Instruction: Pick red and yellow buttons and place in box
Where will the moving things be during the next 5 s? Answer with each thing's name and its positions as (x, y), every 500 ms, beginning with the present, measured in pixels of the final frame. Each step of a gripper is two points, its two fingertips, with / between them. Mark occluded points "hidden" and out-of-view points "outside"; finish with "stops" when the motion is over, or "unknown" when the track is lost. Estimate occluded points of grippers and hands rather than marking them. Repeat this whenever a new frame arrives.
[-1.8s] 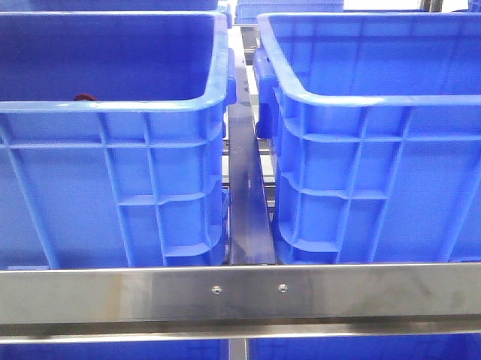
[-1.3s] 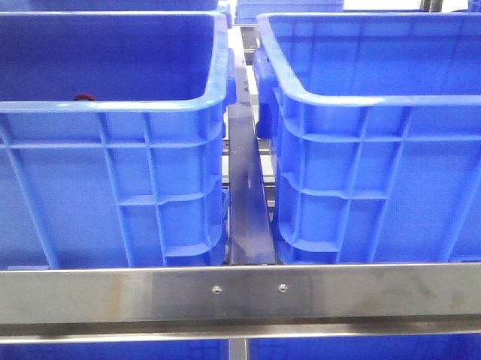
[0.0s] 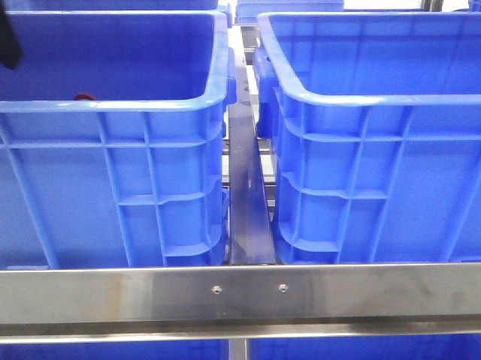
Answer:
red push button: (80, 115) hidden hidden hidden (76, 99) (95, 38) (175, 2) (224, 2) stops
left gripper: (0, 71)/(13, 67) (20, 109)/(59, 104) (40, 134)/(86, 127) (57, 135)/(84, 128) (60, 118)/(86, 107) (83, 63)/(107, 43) (162, 21)/(180, 0) (213, 23)/(228, 0) (213, 26)/(228, 2) stops

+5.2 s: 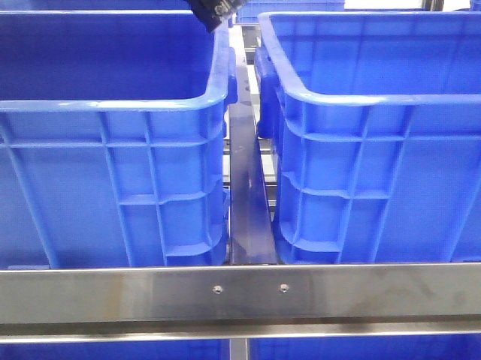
red push button: (222, 5) (222, 5) (222, 5) (222, 5) (222, 5) (229, 3) (285, 2) (400, 16) (400, 48) (399, 81) hidden
left gripper: (211, 28)/(226, 3) (211, 28)/(226, 3) (211, 28)/(226, 3) (211, 28)/(226, 3) (211, 27)/(227, 2) (214, 24)/(229, 0) (221, 16)/(231, 0) stops
right gripper: outside outside outside outside outside outside outside (400, 6)/(416, 10) (391, 36)/(410, 42) (382, 67)/(404, 74) (375, 88)/(398, 98)

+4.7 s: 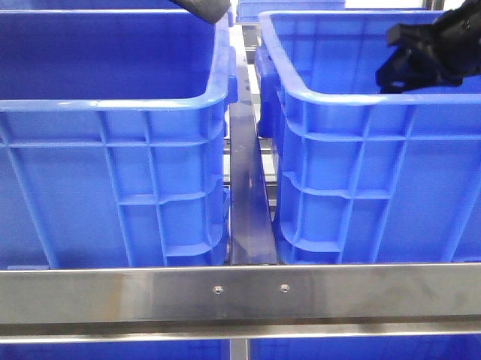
red push button: (398, 94) hidden (390, 112) stops
left gripper: (221, 16)/(231, 0) (221, 14)/(231, 0) (221, 14)/(231, 0) (221, 14)/(231, 0) (221, 14)/(231, 0) (221, 14)/(231, 0) (168, 5)/(206, 0) (80, 25)/(136, 21) (63, 79)/(122, 75) (72, 127)/(127, 123) (90, 142)/(129, 138)
right gripper: (378, 79)/(402, 87) (372, 90)/(397, 100) (368, 77)/(401, 88) (380, 42)/(406, 49) (410, 15)/(418, 22) outside outside outside outside outside outside

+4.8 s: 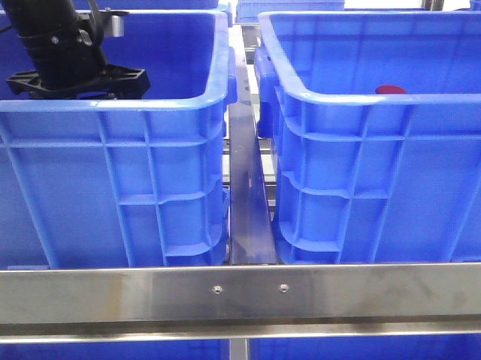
yellow push button: hidden hidden (147, 57) (200, 12) (247, 7) (254, 8) (254, 8) (254, 8) (270, 9) (353, 14) (435, 18)
left gripper: (83, 141)/(132, 137) (100, 143)/(125, 138) (129, 93)/(155, 75) (188, 31)/(208, 12) (230, 31)/(250, 8) (238, 34)/(257, 11) (238, 34)/(257, 11) (238, 34)/(257, 11) (236, 35)/(256, 10) (231, 36)/(250, 6) (225, 36)/(244, 2)

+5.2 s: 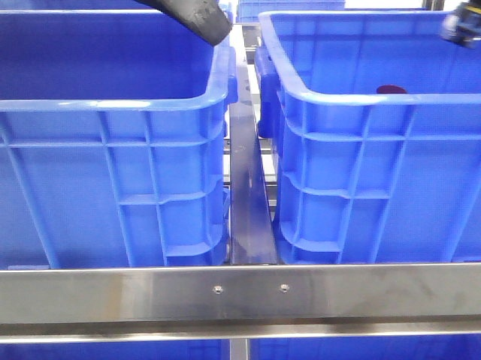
yellow push button: (468, 20) (479, 79) (467, 107) (463, 111) stops
left gripper: (223, 37)/(242, 0) (223, 37)/(242, 0) (223, 37)/(242, 0) (223, 37)/(242, 0) (223, 37)/(242, 0) (223, 37)/(242, 0) (224, 36)/(243, 0) (224, 35)/(243, 0) (227, 31)/(250, 1) (229, 14)/(257, 1) outside
right gripper: (472, 0)/(479, 12) (475, 75)/(479, 79) (440, 92)/(473, 99) (432, 92)/(478, 100) (429, 60)/(476, 69) outside outside outside outside outside outside

